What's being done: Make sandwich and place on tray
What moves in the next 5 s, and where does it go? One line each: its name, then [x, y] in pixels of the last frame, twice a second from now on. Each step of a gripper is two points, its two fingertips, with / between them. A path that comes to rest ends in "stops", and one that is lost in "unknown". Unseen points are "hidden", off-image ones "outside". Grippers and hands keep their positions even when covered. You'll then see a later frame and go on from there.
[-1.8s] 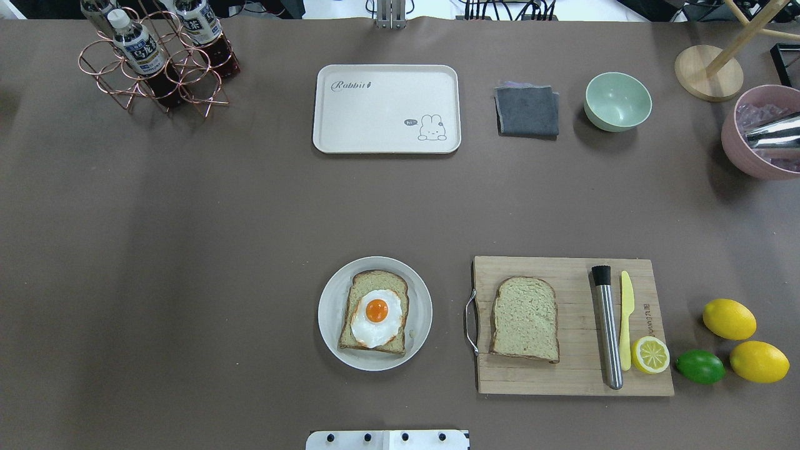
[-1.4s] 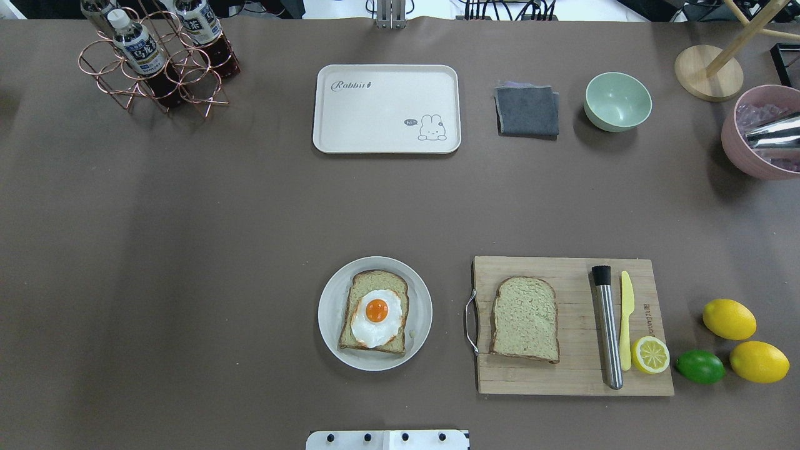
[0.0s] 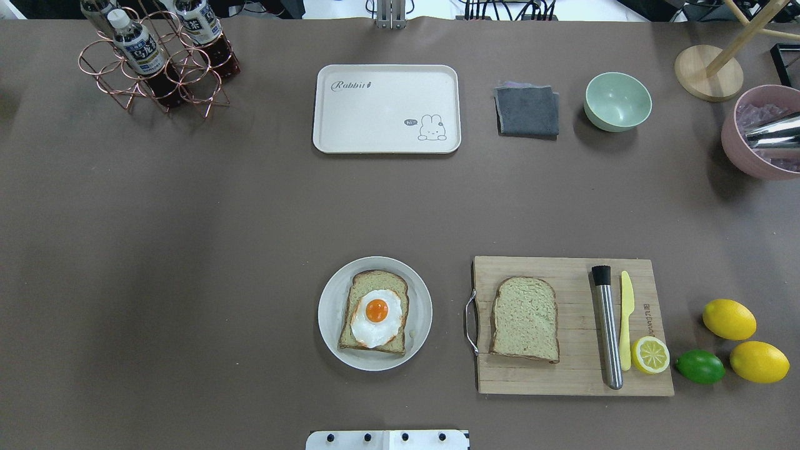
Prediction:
robot's left gripper: outside outside outside/[3, 114] [108, 151]/[147, 157] [234, 213]/[276, 214] [290, 257]/[332, 258] [292, 258]/[336, 260] [289, 254]/[332, 256] stops
robot's right gripper: outside outside [782, 166]/outside [706, 189]/[753, 185] [676, 197]/[725, 201] [625, 228]/[674, 237] [559, 271]/[607, 281] [540, 293]/[579, 301] [529, 301]/[564, 308] [532, 303]/[555, 307] [542, 303]/[545, 304]

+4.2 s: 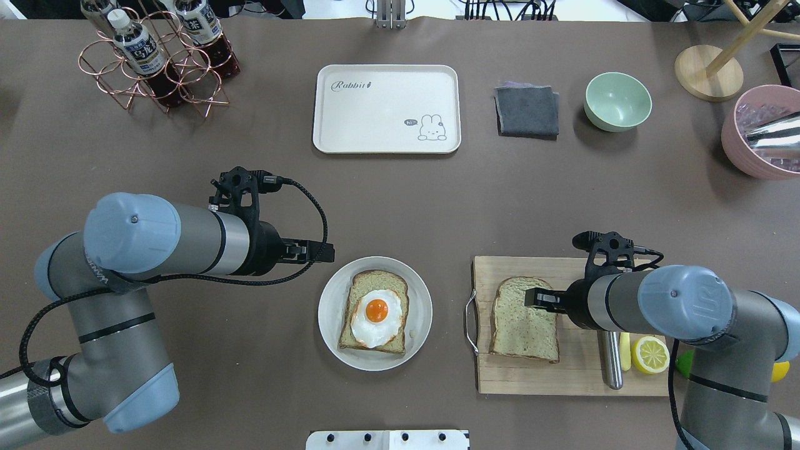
plain bread slice: [525, 320] [522, 316] [519, 312] [503, 282] [462, 276] [403, 303] [380, 314] [372, 316] [375, 309] stops
robot's left gripper: [288, 253]/[331, 255] [288, 253]/[332, 255] [289, 252]/[333, 254] [290, 251]/[334, 253] [266, 231]/[310, 229] [254, 226]/[297, 223] stops
robot's right gripper: [529, 302]/[560, 308] [539, 304]/[549, 306] [542, 299]/[545, 299] [534, 264]/[536, 264] [491, 254]/[493, 255] [426, 287]/[428, 287] [400, 303]/[402, 303] [394, 299]/[396, 300] [399, 293]/[401, 294] [400, 292]/[411, 293] [409, 265]/[454, 269]

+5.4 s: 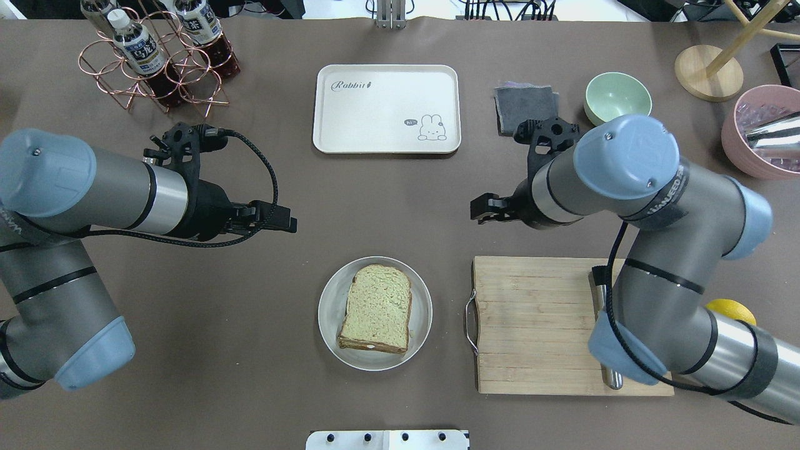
robot's left gripper: [250, 228]/[294, 225] [252, 234]/[296, 232] [258, 250]/[302, 249] [245, 272]/[288, 271] [269, 307]/[311, 311] [287, 311]/[320, 315] [300, 309]/[325, 312] [311, 307]/[333, 308] [314, 306]/[335, 307] [323, 307]/[330, 307] [326, 304]/[327, 304]
robot's right gripper: [481, 219]/[532, 222] [613, 173]/[665, 163] outside outside outside stops

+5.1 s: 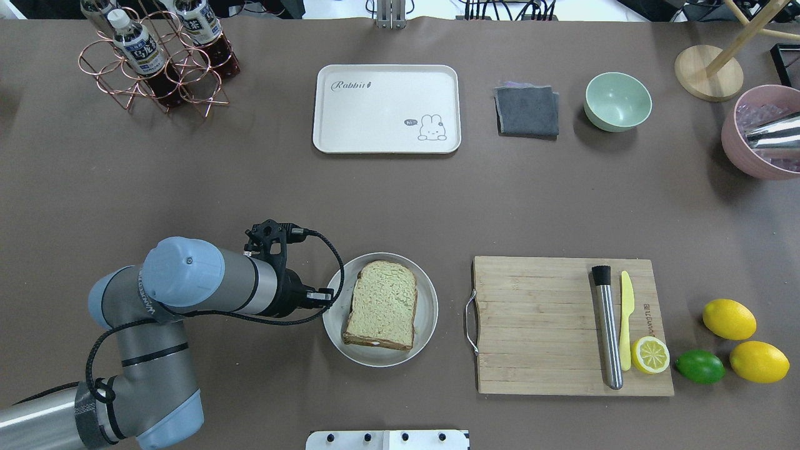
plain bread slice: [381, 304] [377, 262] [368, 208] [373, 164] [380, 120] [386, 85] [390, 88] [395, 90] stops
round white plate: [380, 310] [375, 269] [367, 216] [371, 171] [376, 128] [381, 93] [386, 97] [392, 101] stops
bread slice with fried egg: [380, 309] [375, 269] [367, 217] [372, 173] [378, 130] [384, 96] [389, 100] [395, 104] stops
robot's left gripper: [327, 302]/[328, 302] [324, 276]/[325, 276] [311, 218]/[312, 218] [322, 151]/[323, 151] [326, 110]/[327, 110] [334, 94]/[335, 94] [349, 99]/[350, 99] [337, 98]/[364, 94] [308, 107]/[346, 101] [245, 135]/[283, 129] [108, 138]/[147, 140]

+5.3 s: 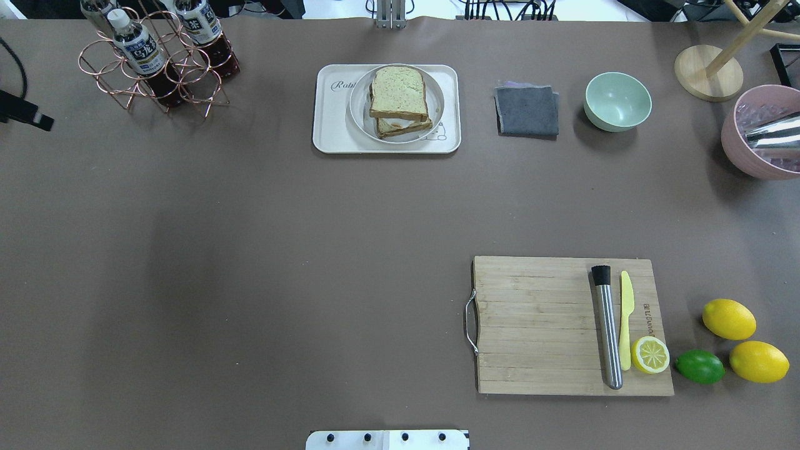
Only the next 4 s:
robot's left gripper: [11, 119]/[51, 126] outside outside outside stops

